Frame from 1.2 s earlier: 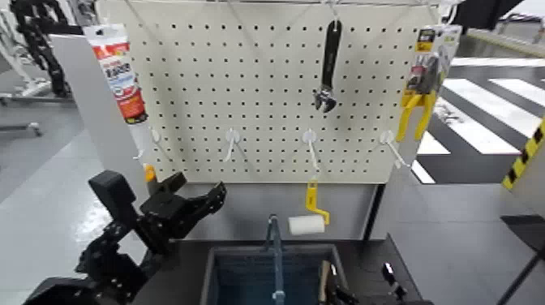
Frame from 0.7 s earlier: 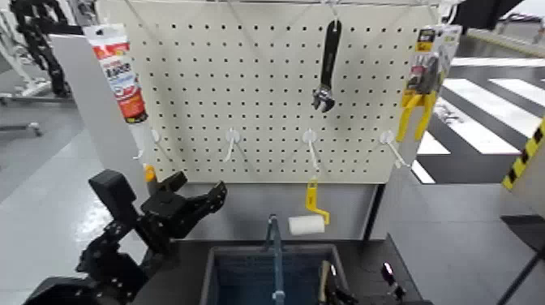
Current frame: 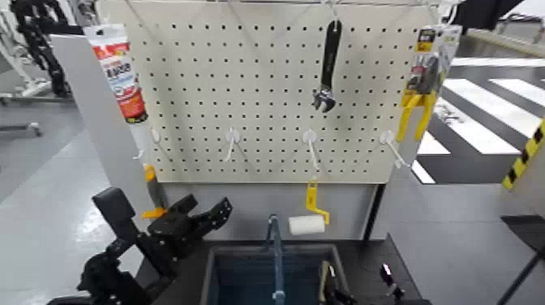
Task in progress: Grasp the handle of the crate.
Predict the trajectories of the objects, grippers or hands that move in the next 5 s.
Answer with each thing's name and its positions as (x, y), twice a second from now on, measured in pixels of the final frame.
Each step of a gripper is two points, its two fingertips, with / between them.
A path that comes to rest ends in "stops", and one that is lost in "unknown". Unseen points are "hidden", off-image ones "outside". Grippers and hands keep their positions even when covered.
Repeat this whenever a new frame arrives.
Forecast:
grey crate with blue handle: (276, 278) (276, 278) (276, 278) (276, 278) (276, 278) (276, 278) (278, 279) (280, 280) (284, 280) (290, 279) (293, 278)
wooden-handled tool: (324, 283) (324, 283) (324, 283) (324, 283) (324, 283) (324, 283) (327, 284) (329, 285) (332, 285) (338, 283) (341, 282)
left gripper: (227, 201)/(192, 197) (239, 221)/(211, 225) (252, 237)/(227, 250) (261, 237)/(238, 253) (270, 237)/(250, 256) (279, 237)/(261, 260) (286, 243)/(269, 262) (292, 250)/(277, 264) (299, 254)/(285, 266) (305, 254)/(291, 266) (308, 255)/(295, 266)

